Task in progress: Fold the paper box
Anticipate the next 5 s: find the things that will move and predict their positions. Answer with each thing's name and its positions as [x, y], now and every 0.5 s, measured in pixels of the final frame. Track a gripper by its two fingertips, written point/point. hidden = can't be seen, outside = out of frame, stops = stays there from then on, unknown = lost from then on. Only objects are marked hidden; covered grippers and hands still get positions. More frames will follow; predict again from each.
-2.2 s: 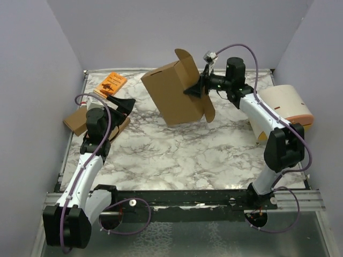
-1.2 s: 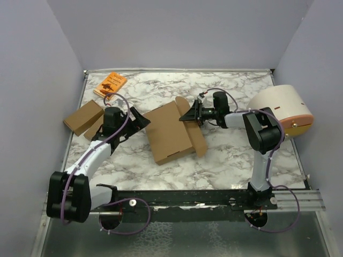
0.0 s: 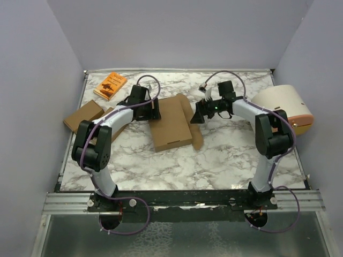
brown cardboard box with flap: [173, 123] [172, 117] [170, 114] stops
robot's left gripper: [148, 119]/[160, 118] [151, 108]/[162, 110] [152, 100]/[164, 103] [125, 97]/[142, 98] [129, 113]/[144, 113] [135, 119]/[148, 117] [140, 121]/[154, 119] stops
robot's right gripper: [191, 122]/[199, 115] [190, 124]/[191, 123] [183, 130]/[184, 128] [191, 155]/[185, 138] [186, 157]/[183, 147] [182, 148]/[180, 142] [180, 145]/[180, 143] [180, 142]/[180, 141] [182, 139]/[182, 138] [184, 139]/[184, 138] [185, 139]/[185, 138]

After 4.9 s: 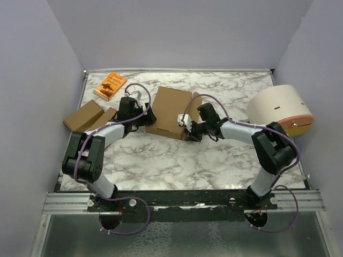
robot's right gripper: [185, 139]/[185, 138] [185, 139]/[185, 139] [183, 141]/[183, 140] [183, 141]/[183, 140] [182, 140]/[182, 139] [183, 140]/[183, 139] [182, 139]/[182, 139] [181, 139]/[181, 138] stops

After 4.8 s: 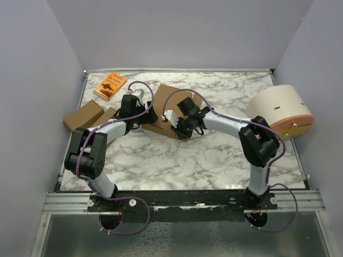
robot's right gripper: [179, 138]/[179, 138] [179, 138]/[179, 138] [179, 139]/[179, 138] [179, 138]/[179, 138] [179, 138]/[179, 138] [178, 139]/[178, 138] [177, 138]/[177, 137] [178, 141]/[178, 139] [179, 142]/[180, 137] [185, 143]/[185, 138] [184, 141]/[184, 140]

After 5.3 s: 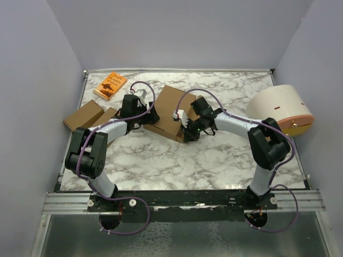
brown cardboard box with flap: [171, 114] [172, 114] [173, 113] [174, 113] [175, 112] [178, 113] [179, 117] [177, 119] stops
robot's left gripper: [148, 119]/[159, 118] [148, 119]/[160, 118] [149, 117]/[161, 117] [144, 118]/[147, 118] [149, 129]/[150, 129] [150, 118]/[151, 117] [154, 103]/[156, 103] [170, 95]/[172, 95] [160, 90]/[167, 93] [175, 135]/[179, 145] [180, 144]/[181, 154]
robot's right gripper: [184, 141]/[184, 140] [181, 139]/[182, 138] [181, 137]/[182, 131] [196, 98]/[197, 97] [196, 86]/[197, 85] [201, 102]/[201, 101] [204, 126]/[204, 125] [197, 138]/[197, 137] [196, 138]/[196, 133] [192, 129]/[192, 119] [192, 133]/[192, 124]

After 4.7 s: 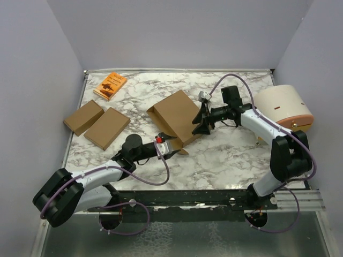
robot's left gripper: [178, 139]/[181, 150] [181, 149]/[182, 158] [184, 154]/[185, 161] [183, 153]/[183, 156] [184, 150]/[184, 153] [184, 151]/[184, 153] [185, 151]/[185, 152] [184, 152]/[184, 152] [183, 153]/[183, 153] [182, 153]/[182, 153] [180, 151]/[180, 151]
robot's right gripper: [192, 132]/[192, 123] [192, 132]/[193, 124] [197, 126]/[200, 119] [199, 123]/[203, 119] [199, 122]/[203, 118] [199, 121]/[204, 119] [199, 121]/[204, 120] [199, 122]/[204, 119] [202, 120]/[208, 117] [204, 123]/[208, 122] [204, 123]/[208, 122]

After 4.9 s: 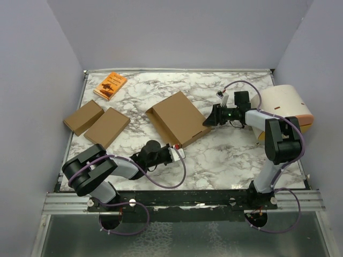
robot's left gripper: [181, 152]/[181, 152] [178, 151]/[178, 151] [177, 150]/[177, 150] [176, 150]/[176, 150] [175, 151]/[175, 151] [175, 151]/[175, 151] [175, 150]/[175, 150] [175, 150]/[175, 150] [175, 149]/[175, 149] [178, 146]/[178, 146] [179, 143]/[180, 144]

